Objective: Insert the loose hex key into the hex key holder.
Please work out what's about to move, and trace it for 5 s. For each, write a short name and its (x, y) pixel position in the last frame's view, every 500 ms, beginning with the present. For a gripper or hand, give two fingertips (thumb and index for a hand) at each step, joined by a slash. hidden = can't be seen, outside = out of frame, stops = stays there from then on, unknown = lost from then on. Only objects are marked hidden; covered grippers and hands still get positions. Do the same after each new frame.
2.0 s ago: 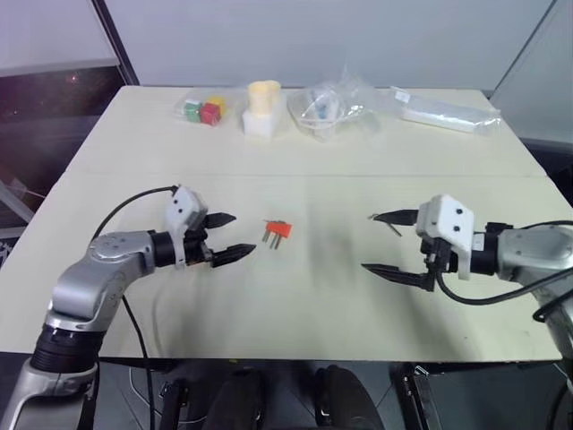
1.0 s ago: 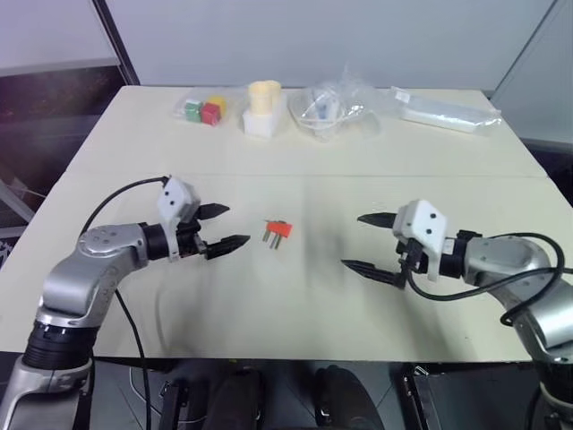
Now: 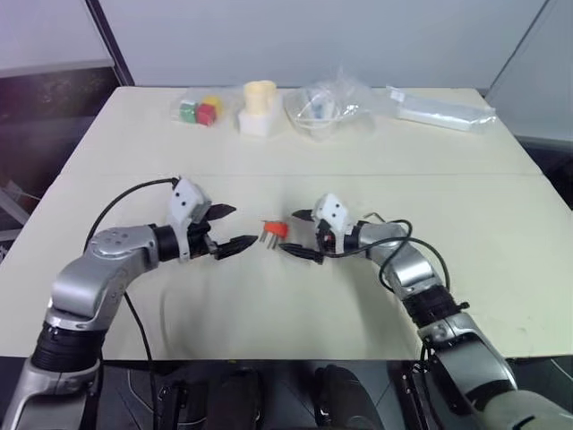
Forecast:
orange hex key holder: (275, 230) (272, 230) (270, 227) (272, 215) (275, 203) (261, 205) (250, 216) (251, 212) (253, 204) (254, 208) (256, 210)
left gripper: (236, 209)/(259, 236) (234, 215)/(257, 243) (231, 218)/(256, 245) (229, 212)/(253, 239) (227, 207)/(251, 232) (240, 200)/(257, 225) (250, 201)/(265, 228) (254, 196)/(266, 228) (249, 193)/(263, 235) (253, 190)/(264, 224) (252, 199)/(257, 212)
right gripper: (291, 214)/(278, 245) (285, 214)/(273, 244) (277, 217)/(270, 238) (281, 206)/(275, 225) (285, 195)/(280, 212) (272, 198)/(274, 212) (260, 209)/(264, 222) (261, 202)/(264, 221) (264, 191)/(266, 212) (265, 194)/(268, 216) (267, 197)/(269, 218)

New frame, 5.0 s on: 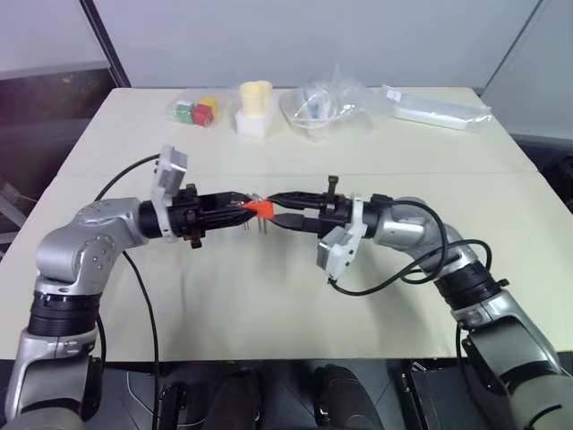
orange hex key holder: (256, 210) (256, 210) (256, 208) (260, 206) (263, 206) (267, 207) (271, 206) (274, 202) stops
left gripper: (252, 199)/(257, 212) (252, 201)/(257, 213) (249, 202)/(257, 214) (252, 202)/(259, 211) (256, 203)/(263, 212) (260, 204)/(267, 212) (263, 203)/(270, 212) (265, 199)/(272, 207) stops
right gripper: (267, 197)/(269, 218) (266, 197)/(268, 218) (266, 195)/(268, 216) (274, 190)/(275, 213) (299, 176)/(292, 206) (324, 162)/(310, 199) (331, 157)/(314, 200) (313, 157)/(299, 204) (298, 157)/(286, 207) stops

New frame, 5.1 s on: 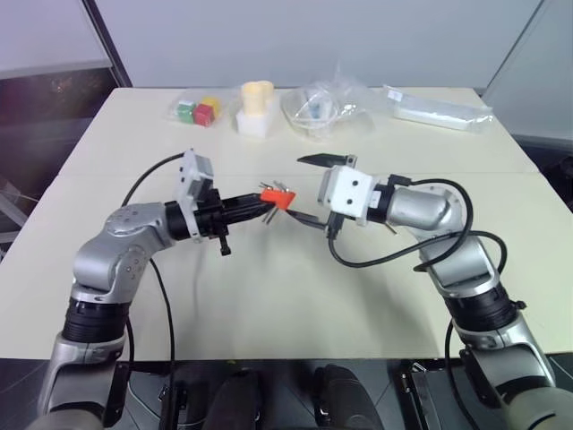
orange hex key holder: (277, 199) (277, 198) (276, 197) (274, 196) (275, 199) (274, 197) (277, 197) (277, 200) (277, 204) (277, 197) (276, 187)
L-shaped metal hex key: (381, 221) (381, 221) (381, 221) (381, 221) (381, 221) (381, 221) (381, 221) (380, 221) (379, 220) (347, 185) (317, 138)
right gripper: (296, 159)/(285, 210) (288, 164)/(278, 214) (290, 158)/(279, 209) (295, 151)/(285, 202) (315, 154)/(302, 199) (370, 180)/(349, 206) (391, 202)/(374, 224) (383, 206)/(372, 220) (374, 211)/(370, 217) (341, 174)/(339, 178) (316, 124)/(313, 128)

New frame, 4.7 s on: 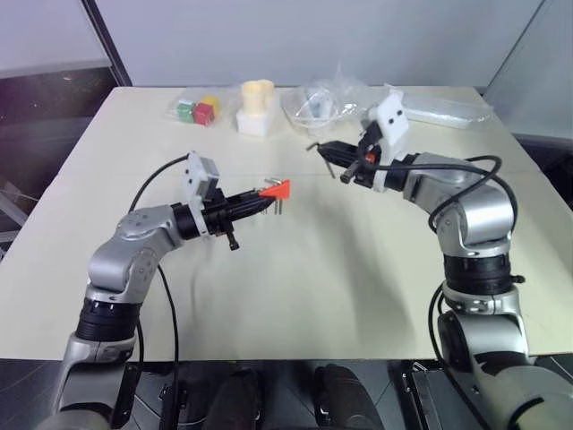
orange hex key holder: (276, 192) (277, 184) (279, 176) stops
L-shaped metal hex key: (323, 158) (312, 121) (292, 134) (285, 140) (287, 130) (288, 129) (288, 134) (288, 136) (288, 138) (289, 142) (288, 164)
left gripper: (268, 190)/(276, 198) (269, 183)/(278, 190) (270, 175)/(279, 182) stops
right gripper: (319, 145)/(317, 149) (313, 106)/(310, 110) (293, 116)/(289, 121) (286, 122)/(283, 126) (288, 111)/(284, 117) (289, 111)/(285, 116) (289, 115)/(285, 121) (289, 117)/(285, 123) (288, 119)/(285, 125) (291, 120)/(281, 129) (304, 118)/(276, 142)
human hand: outside (511, 132)/(522, 147) (505, 127)/(515, 142) (501, 126)/(511, 142) stops

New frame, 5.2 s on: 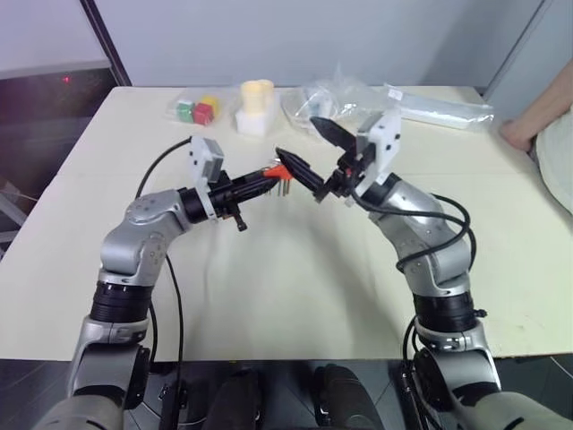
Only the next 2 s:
orange hex key holder: (279, 173) (274, 179) (259, 198) (244, 217) (232, 232)
L-shaped metal hex key: (287, 175) (282, 181) (267, 200) (252, 219) (240, 234)
left gripper: (270, 171)/(280, 178) (268, 178)/(276, 184) (250, 198)/(258, 202) (233, 217)/(239, 220) (209, 238)/(216, 239)
right gripper: (310, 117)/(275, 148) (331, 146)/(299, 175) (334, 150)/(301, 178) (336, 154)/(304, 181) (336, 158)/(304, 185)
human hand: (501, 126)/(511, 142) (498, 125)/(508, 142) (492, 125)/(502, 141) (486, 125)/(496, 140) (483, 124)/(493, 140)

